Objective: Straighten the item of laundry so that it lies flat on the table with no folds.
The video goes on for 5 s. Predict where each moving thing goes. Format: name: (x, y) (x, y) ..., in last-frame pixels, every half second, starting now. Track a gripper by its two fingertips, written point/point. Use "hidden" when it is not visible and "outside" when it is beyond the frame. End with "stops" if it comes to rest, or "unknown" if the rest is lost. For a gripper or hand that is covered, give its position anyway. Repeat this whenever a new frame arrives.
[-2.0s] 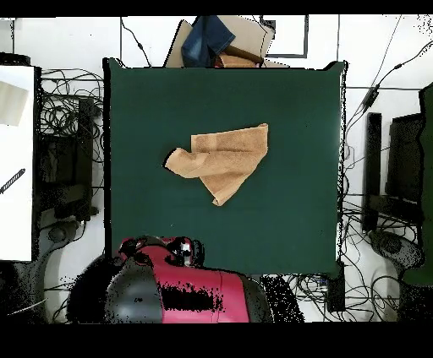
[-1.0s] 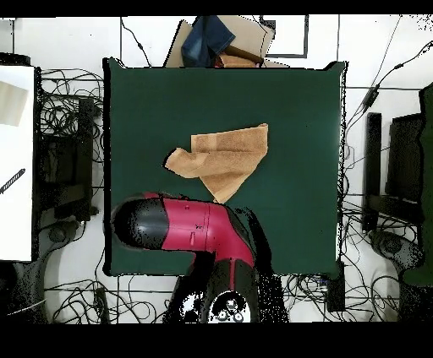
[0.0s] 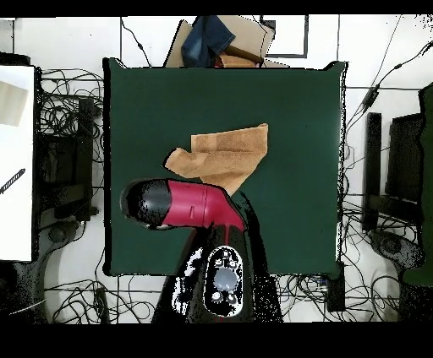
gripper: (166, 201)/(181, 200) (163, 184)/(177, 184) (167, 163)/(181, 162) (163, 162)/(177, 161) (156, 167)/(170, 166) (152, 170)/(166, 168) (166, 165)/(180, 164) (162, 171)/(175, 169) (139, 183)/(153, 182) (141, 187)/(154, 187) (158, 188)/(171, 189)

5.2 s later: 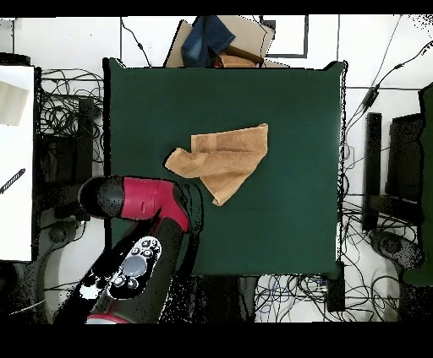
gripper: (161, 190)/(174, 191) (157, 197)/(169, 198) (154, 201)/(167, 202) (155, 192)/(167, 192) (152, 175)/(164, 175) (150, 172)/(162, 172) (152, 171)/(164, 171) (152, 167)/(164, 168) (151, 163)/(164, 164) stops

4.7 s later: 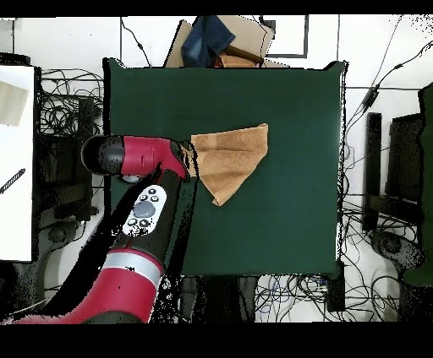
gripper: (153, 162)/(166, 163) (154, 163)/(167, 163) (160, 161)/(173, 162) (162, 161)/(174, 162) (162, 162)/(174, 162) (160, 161)/(171, 160) (157, 154)/(170, 154) (159, 150)/(172, 150) (160, 150)/(172, 150) (163, 151)/(175, 151) (164, 153)/(177, 153)

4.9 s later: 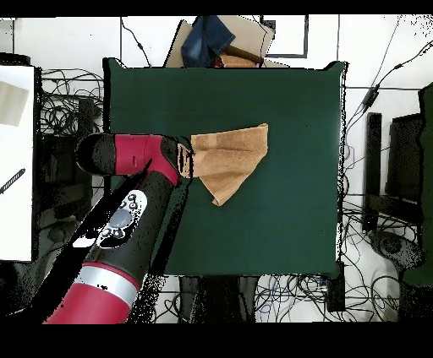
gripper: (164, 153)/(177, 153) (160, 154)/(172, 154) (156, 155)/(169, 156) (157, 159)/(170, 160) (158, 159)/(170, 160) (162, 150)/(174, 151) (165, 144)/(178, 145) (164, 144)/(177, 145) (164, 145)/(176, 145) (165, 147)/(177, 148) (162, 158)/(174, 158)

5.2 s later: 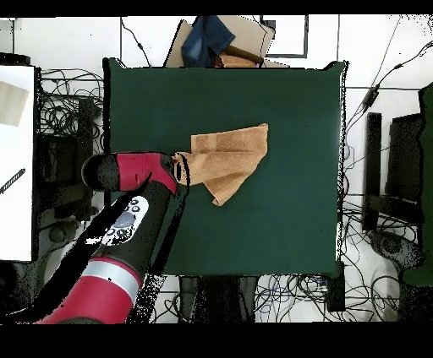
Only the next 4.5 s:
gripper: (163, 161)/(174, 161) (165, 160)/(176, 159) (166, 159)/(177, 158) (168, 160)/(179, 158) (175, 159)/(186, 158) (175, 164)/(187, 164) (167, 168)/(179, 168) (167, 169)/(179, 169) (166, 169)/(178, 169) (162, 163)/(174, 163)

